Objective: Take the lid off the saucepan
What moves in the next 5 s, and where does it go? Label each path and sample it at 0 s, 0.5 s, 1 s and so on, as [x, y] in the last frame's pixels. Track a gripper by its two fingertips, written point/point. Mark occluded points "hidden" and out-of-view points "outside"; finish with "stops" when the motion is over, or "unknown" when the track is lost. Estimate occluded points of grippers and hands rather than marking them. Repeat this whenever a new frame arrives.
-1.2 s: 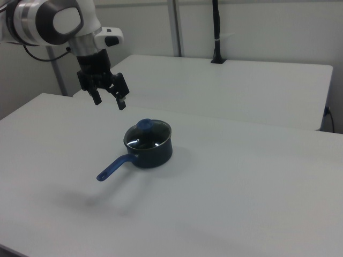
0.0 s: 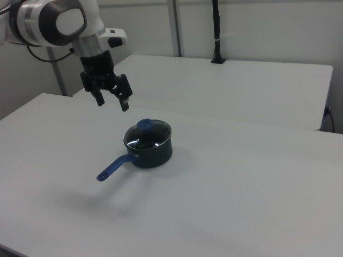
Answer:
glass lid with blue knob: [147, 133] [147, 133] [147, 133] [147, 133] [148, 133] [148, 133] [124, 130] [93, 140] [71, 163] [77, 180] [80, 185]
gripper: [126, 109]/[103, 105] [143, 111]/[122, 105] [150, 120]/[136, 108] [151, 130]/[139, 119] [155, 131]/[145, 122] [155, 129]/[146, 122] [146, 123]/[138, 117] [97, 125]/[87, 121] [77, 159]/[65, 156] [87, 172]/[74, 171] [91, 175]/[75, 174]

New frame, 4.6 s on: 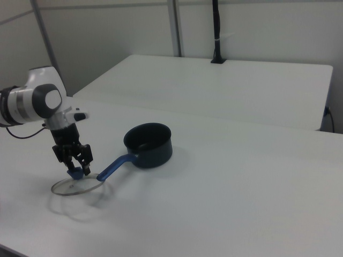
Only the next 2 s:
glass lid with blue knob: [78, 183] [81, 186] [83, 188] stops
gripper: [88, 174]/[75, 173] [91, 174]/[74, 172] [78, 136]/[60, 135] [94, 106]/[78, 99] [131, 108]/[112, 99]

